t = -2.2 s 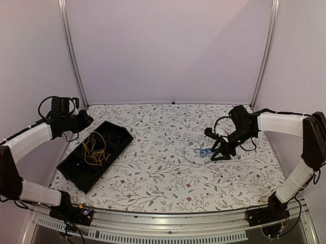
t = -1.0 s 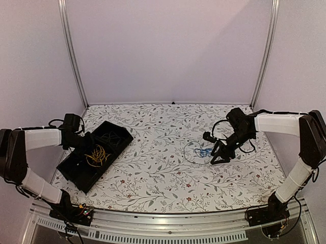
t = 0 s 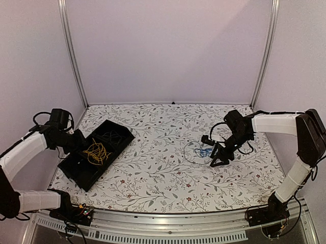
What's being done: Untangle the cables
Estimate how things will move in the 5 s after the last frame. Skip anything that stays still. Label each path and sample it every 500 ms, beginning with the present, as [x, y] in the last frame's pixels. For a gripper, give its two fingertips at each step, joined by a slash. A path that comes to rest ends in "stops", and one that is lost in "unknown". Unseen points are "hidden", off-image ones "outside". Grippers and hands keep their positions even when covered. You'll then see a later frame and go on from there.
blue cable: [200, 154] [200, 154] [200, 154] [200, 154] [200, 154] [200, 154] [197, 151] [189, 130] [195, 124] [208, 99] [215, 86]
blue cable: [205, 152] [205, 152] [205, 152] [205, 152] [205, 152] [205, 152] [202, 152] [189, 145] [196, 151] [190, 160] [187, 163]
robot's left gripper: [82, 147]/[89, 143] [94, 158]/[97, 156] [99, 154]/[99, 154] [93, 148]/[101, 146] [92, 108]/[109, 108] [93, 104]/[108, 100] [104, 102]/[115, 99] [147, 103]/[157, 111] [176, 117]/[189, 122] [186, 141]/[196, 144] [179, 145]/[189, 148]
robot's right gripper: [211, 166]/[211, 158] [210, 168]/[210, 160] [210, 168]/[210, 160] [209, 162]/[211, 153] [203, 140]/[206, 131] [194, 145]/[196, 136] [190, 140]/[190, 140] [193, 101]/[193, 101] [194, 99]/[194, 99] [214, 58]/[214, 58] [230, 41]/[230, 41]

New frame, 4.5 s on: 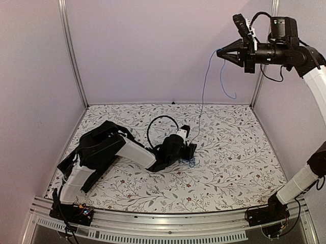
blue cable: [209, 97] [215, 85] [258, 82] [226, 101] [211, 134] [204, 139] [151, 133] [103, 128] [90, 132] [78, 137] [86, 126]
robot's left gripper: [186, 142]/[195, 145] [179, 145]/[189, 148] [176, 149]/[186, 153] [175, 114]/[185, 123] [191, 110]/[200, 122] [200, 126]/[200, 126] [158, 103]/[158, 103] [91, 110]/[92, 110] [70, 125]/[70, 125] [67, 115]/[68, 115] [84, 102]/[84, 102]
robot's right gripper: [217, 54]/[217, 54] [233, 37]/[233, 37] [259, 21]/[259, 21] [229, 84]/[230, 84] [212, 102]/[212, 102] [210, 106]/[210, 103] [208, 141]/[207, 127] [208, 150]/[207, 137] [207, 153]/[207, 141] [207, 156]/[207, 144] [207, 158]/[206, 147]

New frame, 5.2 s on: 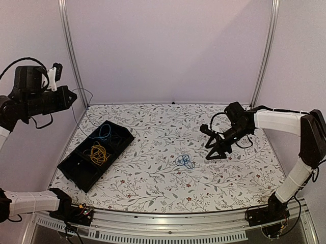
blue cable: [91, 121] [72, 145] [76, 160] [72, 159] [68, 162] [67, 162] [73, 164] [76, 171] stops
robot's left gripper: [76, 97]/[76, 97] [67, 120]/[67, 120] [68, 144]/[68, 144] [61, 143]/[61, 143] [59, 149]/[59, 148] [49, 139]/[50, 139] [63, 146]/[63, 146] [74, 159]/[75, 159] [81, 169]/[81, 169] [81, 169]/[87, 166] [64, 156]/[83, 148]
robot's right gripper: [207, 159]/[206, 148] [206, 161]/[205, 150] [206, 163]/[206, 152] [205, 167]/[204, 157] [204, 168]/[203, 157] [203, 171]/[201, 161] [203, 172]/[202, 161] [204, 173]/[203, 163] [205, 175]/[203, 164] [203, 169]/[202, 158] [196, 148]/[198, 133]

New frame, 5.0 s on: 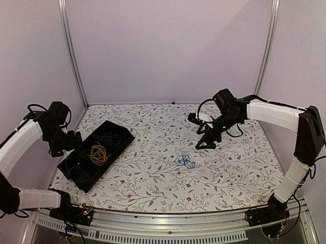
blue cable: [185, 161] [185, 161] [183, 161] [180, 163] [180, 158] [179, 151] [177, 145] [176, 143] [182, 130] [188, 122] [194, 123]
robot's left gripper: [63, 154]/[82, 146] [97, 112]/[117, 113] [137, 117]/[157, 125] [151, 124]/[168, 131] [165, 134]/[179, 140] [166, 136]/[175, 142] [172, 140]/[179, 143] [168, 142]/[169, 142] [165, 142]/[165, 142] [159, 152]/[159, 152] [158, 146]/[164, 146]
robot's right gripper: [196, 148]/[198, 134] [191, 163]/[190, 155] [190, 172]/[190, 164] [189, 166]/[189, 166] [193, 164]/[193, 164] [188, 153]/[188, 153] [186, 146]/[186, 146] [187, 144]/[187, 144] [198, 128]/[198, 127] [217, 98]/[217, 98] [213, 115]/[213, 115]

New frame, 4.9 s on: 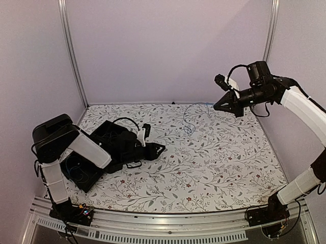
blue cable: [193, 118] [202, 152] [196, 148] [196, 148] [195, 148] [191, 144] [186, 141] [183, 142] [185, 147] [188, 153] [192, 156]
robot's left gripper: [159, 147]/[164, 147] [169, 139]/[177, 140] [183, 156]/[187, 159] [187, 161]/[191, 166] [194, 162]/[194, 162] [168, 167]/[168, 167] [137, 172]/[137, 172] [129, 172]/[130, 172] [140, 156]/[148, 159] [175, 137]/[182, 146] [185, 150]/[189, 159]
robot's right gripper: [214, 108]/[214, 108] [210, 141]/[210, 140] [210, 133]/[210, 133] [209, 134]/[209, 134] [208, 135]/[208, 135] [227, 117]/[227, 117] [235, 113]/[235, 113] [237, 114]/[237, 114] [215, 126]/[215, 126] [207, 129]/[207, 129] [208, 130]/[208, 129]

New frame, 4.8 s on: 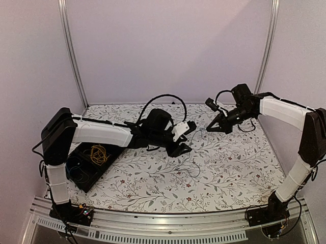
blue cable: [192, 156] [192, 156] [182, 138] [143, 116] [103, 123] [83, 135] [74, 136] [69, 140] [68, 153] [79, 168] [82, 172]
robot's left gripper: [186, 140]/[190, 150] [184, 157]/[187, 162] [180, 150]/[180, 150] [130, 91]/[130, 91] [90, 86]/[90, 86] [71, 109]/[71, 109] [60, 111]/[60, 111] [53, 108]/[53, 108] [54, 128]/[54, 128] [67, 139]/[68, 138] [71, 150]/[71, 150]
robot's right gripper: [208, 130]/[208, 129] [208, 131]/[208, 131] [210, 140]/[210, 140] [201, 155]/[201, 151] [202, 157]/[202, 154] [202, 160]/[203, 157] [202, 164]/[203, 160] [202, 164]/[203, 160] [202, 166]/[203, 163] stops

